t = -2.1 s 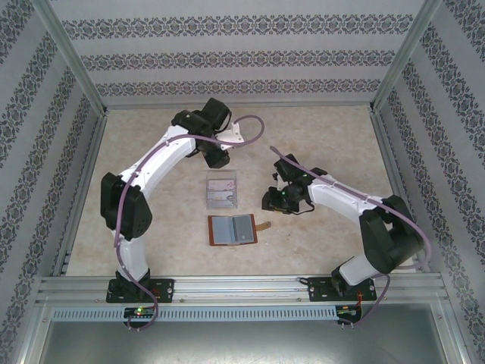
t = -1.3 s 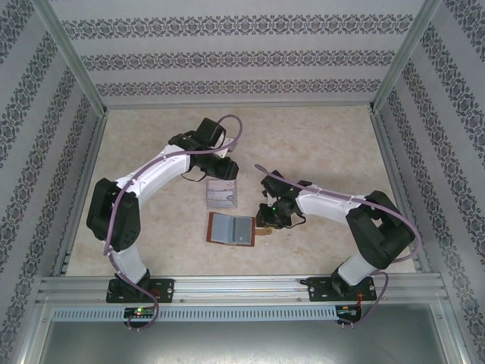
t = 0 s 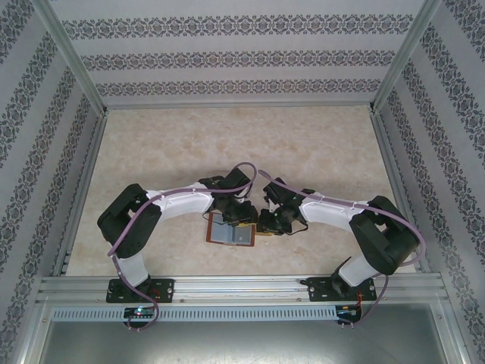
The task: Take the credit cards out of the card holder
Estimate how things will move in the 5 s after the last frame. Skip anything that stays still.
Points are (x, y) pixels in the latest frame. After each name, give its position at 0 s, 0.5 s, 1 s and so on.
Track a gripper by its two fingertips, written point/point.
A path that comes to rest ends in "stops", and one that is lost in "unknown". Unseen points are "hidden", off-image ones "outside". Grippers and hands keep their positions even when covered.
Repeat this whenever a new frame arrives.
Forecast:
robot's left gripper: (248, 224)/(255, 223) (247, 228)/(255, 227) (237, 229)/(246, 229) (221, 225)/(231, 228) (218, 225)/(225, 227) (219, 224)/(219, 225) (216, 229)/(216, 229) (207, 230)/(210, 232) (217, 226)/(224, 227) (233, 230)/(238, 229) (238, 231)/(241, 230)

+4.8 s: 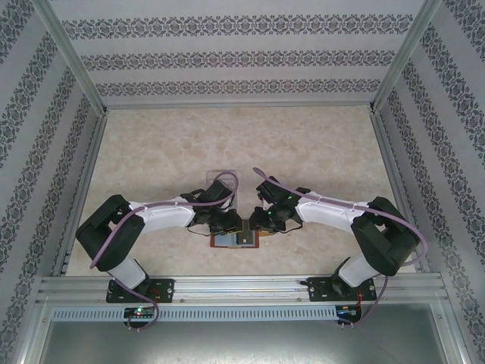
black credit card: (245, 231) (245, 231) (243, 231) (239, 231) (239, 231) (240, 231) (241, 231) (235, 231) (231, 231) stops
robot's left gripper: (237, 230)/(241, 229) (238, 231)/(241, 230) (235, 231)/(238, 231) (231, 231)/(236, 230) (231, 228)/(237, 226) (229, 231)/(235, 230) (233, 230)/(236, 230) (228, 229)/(230, 229) (224, 227)/(227, 227) (231, 228)/(234, 228) (230, 228)/(231, 228)

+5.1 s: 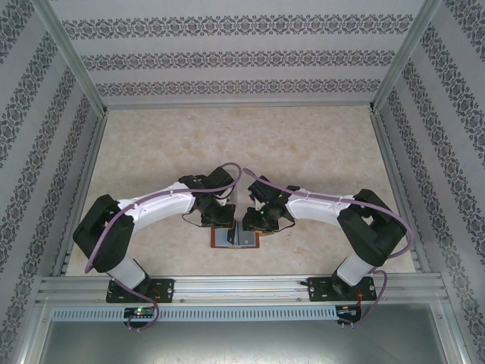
black credit card: (231, 231) (225, 217) (220, 196) (217, 182) (217, 169) (218, 173) stops
robot's left gripper: (230, 227)/(230, 227) (221, 214)/(222, 214) (220, 195)/(221, 195) (218, 179)/(219, 180) (216, 168)/(216, 169) (218, 172)/(218, 173) (220, 175)/(220, 176) (222, 164)/(222, 171) (223, 164)/(223, 167) (222, 166)/(222, 170) (225, 148)/(227, 152)
robot's right gripper: (246, 229)/(253, 230) (251, 227)/(258, 228) (254, 223)/(261, 224) (258, 220)/(266, 221) (262, 218)/(269, 219) (264, 218)/(271, 219) (265, 220)/(272, 222) stops

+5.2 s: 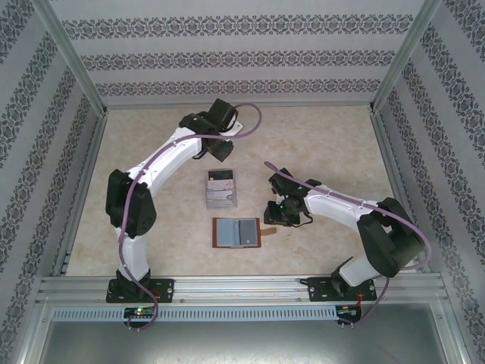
robot's left gripper: (218, 146)/(225, 152) (222, 154)/(229, 156) (230, 187)/(237, 188) (246, 221)/(253, 222) (246, 227)/(253, 228) (247, 229)/(254, 229) (252, 235)/(260, 235) (249, 238)/(257, 238) (236, 233)/(246, 235) (221, 230)/(232, 233) (226, 227)/(226, 227)
robot's right gripper: (268, 222)/(276, 223) (269, 228)/(276, 229) (266, 231)/(270, 232) (268, 236)/(272, 237) (272, 227)/(279, 229) (271, 230)/(273, 230) (268, 234)/(269, 234) stops

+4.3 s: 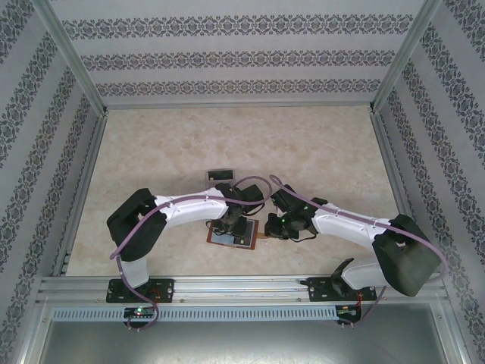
robot's left gripper: (225, 231)/(236, 234) (223, 227)/(227, 228) (224, 227)/(224, 227) (217, 234)/(219, 235) (211, 230)/(216, 233) (216, 223)/(222, 225) (235, 227)/(239, 227) (236, 230)/(241, 229) (238, 231)/(242, 230) (235, 230)/(241, 230) (232, 229)/(239, 228)
robot's right gripper: (267, 234)/(270, 234) (267, 234)/(270, 234) (269, 234)/(272, 235) (269, 235)/(271, 236) (268, 235)/(274, 236) (268, 226)/(276, 228) (256, 230)/(262, 231) (249, 232)/(253, 232) (248, 233)/(252, 234) (249, 233)/(254, 234) (253, 233)/(259, 234)

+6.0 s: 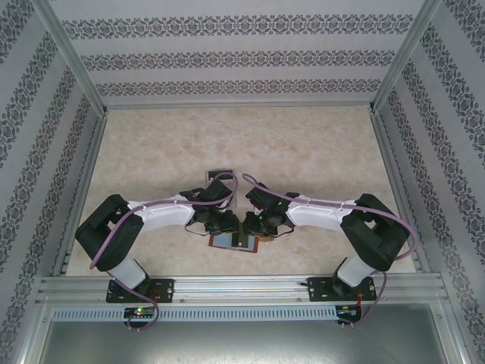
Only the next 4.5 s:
black credit card: (240, 234) (240, 234) (236, 232) (229, 230) (219, 218) (213, 190) (219, 176) stops
robot's left gripper: (231, 231)/(237, 230) (234, 229)/(239, 228) (236, 228)/(238, 228) (228, 224)/(229, 224) (219, 217)/(219, 218) (218, 189)/(218, 190) (222, 169)/(222, 170) (224, 172)/(224, 172) (222, 160)/(223, 168) (212, 157)/(219, 181)
robot's right gripper: (246, 233)/(251, 233) (245, 233)/(250, 233) (245, 233)/(250, 233) (247, 233)/(254, 234) (253, 229)/(260, 230) (260, 223)/(267, 224) (263, 220)/(270, 221) (267, 221)/(274, 222) (268, 219)/(275, 220) (272, 212)/(294, 216)

